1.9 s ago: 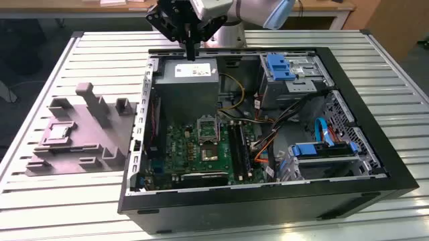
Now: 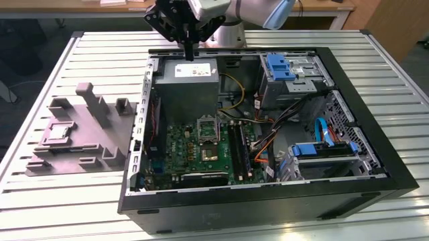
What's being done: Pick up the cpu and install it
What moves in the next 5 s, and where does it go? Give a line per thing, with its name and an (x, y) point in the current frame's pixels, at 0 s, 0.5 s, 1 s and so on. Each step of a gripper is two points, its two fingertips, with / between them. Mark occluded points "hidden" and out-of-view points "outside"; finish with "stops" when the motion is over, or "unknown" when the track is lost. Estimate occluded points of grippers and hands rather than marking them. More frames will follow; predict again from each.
gripper: (191, 60)/(191, 60) (190, 60)/(190, 60) (189, 60)/(189, 60) (188, 60)/(188, 60) (187, 60)/(187, 60) (186, 60)/(186, 60) (184, 61)/(184, 61) (182, 61)/(181, 61) (180, 61)/(180, 61) stops

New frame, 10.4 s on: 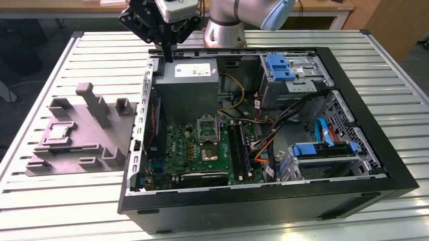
gripper: (171, 62)/(171, 62) (170, 62)/(170, 62) (170, 62)/(169, 62) (168, 62)/(168, 62) (167, 62)/(167, 62) (167, 62)/(167, 62) (166, 62)/(165, 62) (165, 62)/(165, 62) (164, 62)/(164, 62) stops

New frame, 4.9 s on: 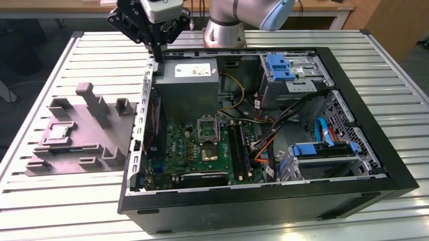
gripper: (162, 62)/(161, 62) (160, 62)/(160, 62) (159, 63)/(159, 63) (158, 63)/(157, 63) (156, 63)/(156, 63) (155, 63)/(154, 63) (153, 63)/(153, 63) (151, 63)/(151, 63) (149, 63)/(149, 63) (147, 63)/(147, 63) (146, 63)/(145, 63)

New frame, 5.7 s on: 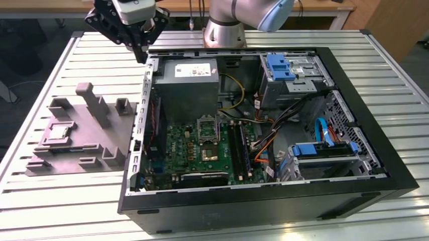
gripper: (144, 64)/(144, 64) (141, 64)/(141, 64) (141, 64)/(140, 64) (140, 64)/(140, 64) (139, 64)/(139, 64) (138, 64)/(138, 64) (138, 64)/(137, 64) (136, 64)/(136, 64) stops

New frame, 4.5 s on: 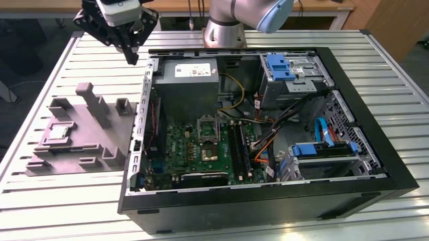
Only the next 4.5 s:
gripper: (135, 65)/(134, 65) (134, 65)/(134, 65) (133, 65)/(133, 65) (131, 66)/(131, 66) (129, 66)/(129, 66) (129, 66)/(128, 66) stops

